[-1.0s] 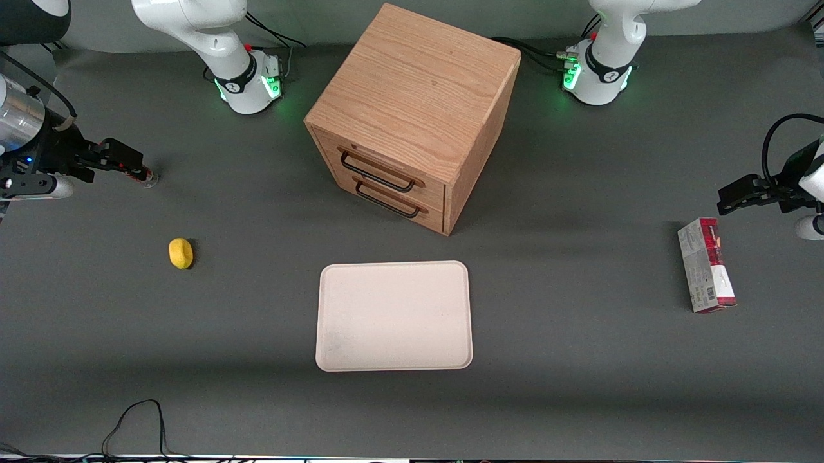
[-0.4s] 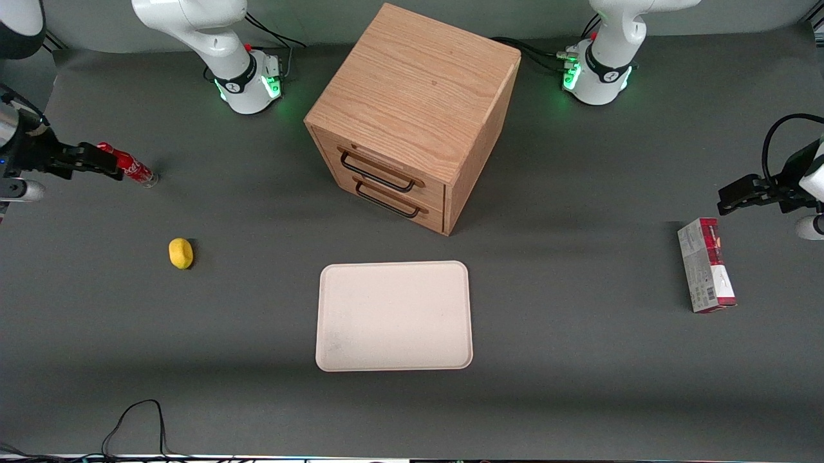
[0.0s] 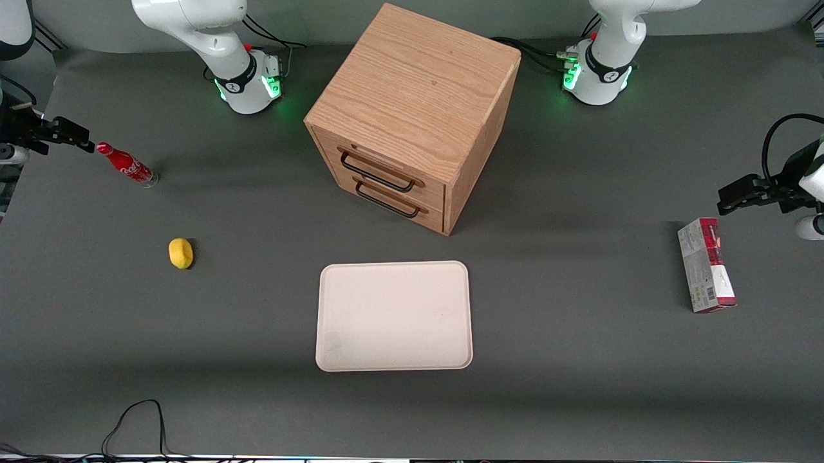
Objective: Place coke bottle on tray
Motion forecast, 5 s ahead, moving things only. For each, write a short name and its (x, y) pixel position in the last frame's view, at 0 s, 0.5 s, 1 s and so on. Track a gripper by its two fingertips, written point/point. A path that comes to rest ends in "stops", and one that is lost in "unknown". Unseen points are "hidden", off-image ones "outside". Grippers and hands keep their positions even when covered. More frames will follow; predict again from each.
red coke bottle: (127, 165) (127, 165) (127, 165) (127, 165) (127, 165) (130, 165) (123, 164) (113, 174) (172, 212) (231, 249) (284, 288)
gripper: (50, 152)/(92, 150) (77, 153)/(112, 150) (89, 151)/(122, 147) (93, 150)/(125, 146) (101, 152)/(124, 149) (109, 153)/(120, 152) (97, 153)/(108, 151) (72, 158)/(86, 154) (90, 182)/(108, 177) (181, 225)/(198, 219) (270, 278)/(285, 271)

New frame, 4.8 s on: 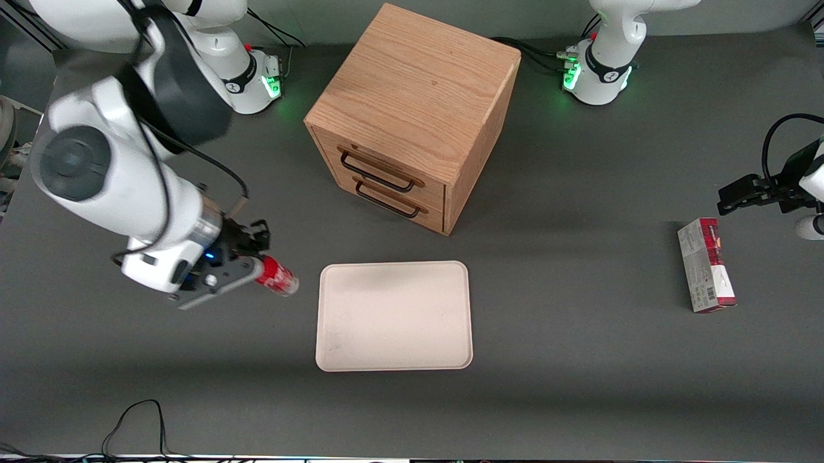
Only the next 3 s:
red coke bottle: (270, 274) (311, 315) (331, 335) stops
gripper: (245, 263)/(260, 256) (301, 306)/(315, 299) (315, 326)/(327, 318) (316, 329)/(333, 319) (297, 340)/(335, 321) (219, 294)/(262, 285) (138, 208)/(181, 207)

